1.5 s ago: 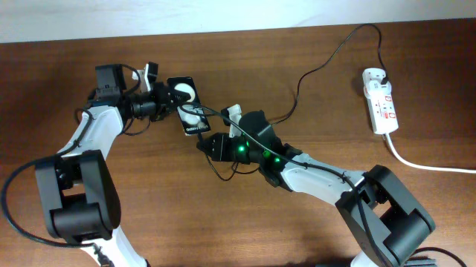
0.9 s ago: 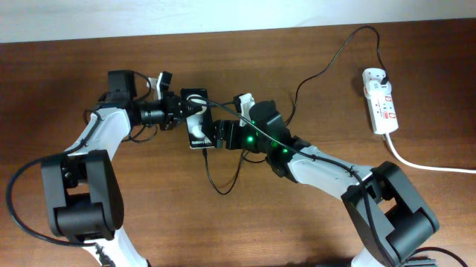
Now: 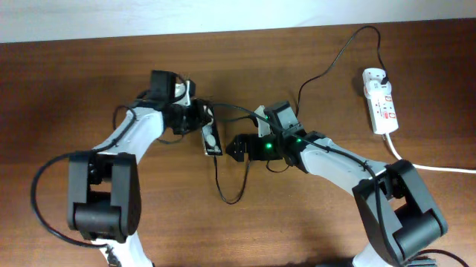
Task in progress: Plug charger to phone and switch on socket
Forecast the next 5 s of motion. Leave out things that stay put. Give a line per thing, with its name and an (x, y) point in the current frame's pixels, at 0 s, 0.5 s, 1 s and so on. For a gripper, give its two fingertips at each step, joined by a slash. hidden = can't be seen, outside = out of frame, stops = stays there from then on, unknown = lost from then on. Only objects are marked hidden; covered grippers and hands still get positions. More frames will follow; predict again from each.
robot's left gripper: (209, 119)/(209, 119) (216, 121)/(217, 120) (209, 123)/(224, 118) (204, 124)/(229, 116) (203, 125)/(230, 116) (188, 124)/(215, 113) stops
robot's right gripper: (227, 150)/(253, 150) (281, 150)/(312, 158) (284, 149)/(315, 156) (284, 149)/(315, 156) (284, 149)/(315, 156) (284, 149)/(315, 156) (283, 149)/(314, 157) (283, 156)/(315, 163) (330, 106)/(364, 122) (379, 108)/(405, 133) (392, 98)/(419, 125)

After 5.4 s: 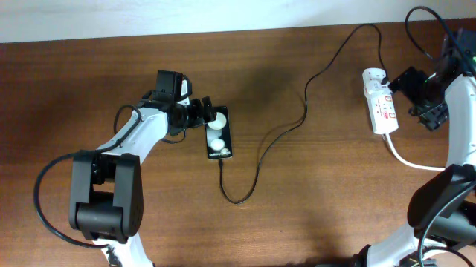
robot's right gripper: (393, 92)/(420, 119) (380, 96)/(405, 121) (389, 101)/(411, 126) (392, 99)/(414, 124) (391, 98)/(411, 122) (389, 99)/(409, 124) (389, 97)/(409, 121) (389, 99)/(409, 124) (388, 98)/(408, 123) (385, 100)/(406, 125) (374, 107)/(403, 121)

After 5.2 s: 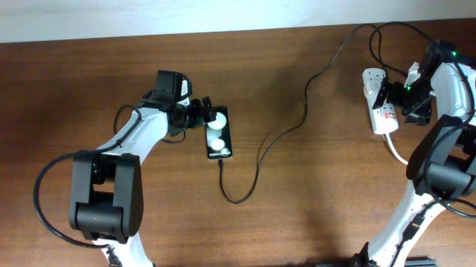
robot's left gripper: (188, 123)/(215, 113) (188, 123)/(215, 113) (188, 123)/(215, 113) (177, 92)/(209, 83) (172, 117)/(204, 111) (170, 140)/(203, 143) (166, 159)/(199, 165) (148, 180)/(184, 183) (127, 171)/(167, 171) stops

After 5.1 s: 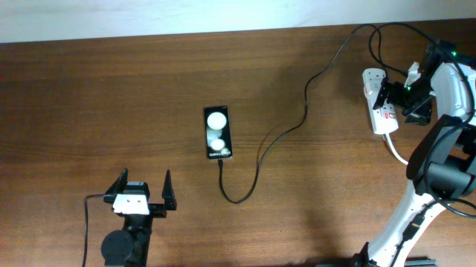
robot's right gripper: (374, 107)/(404, 120) (374, 107)/(405, 120) (409, 68)/(449, 83) (427, 60)/(474, 76) (375, 75)/(418, 83) (354, 141)/(392, 148) (346, 147)/(381, 153) (334, 159)/(366, 162) (324, 160)/(357, 159) (324, 171)/(358, 170) (328, 163)/(364, 159)

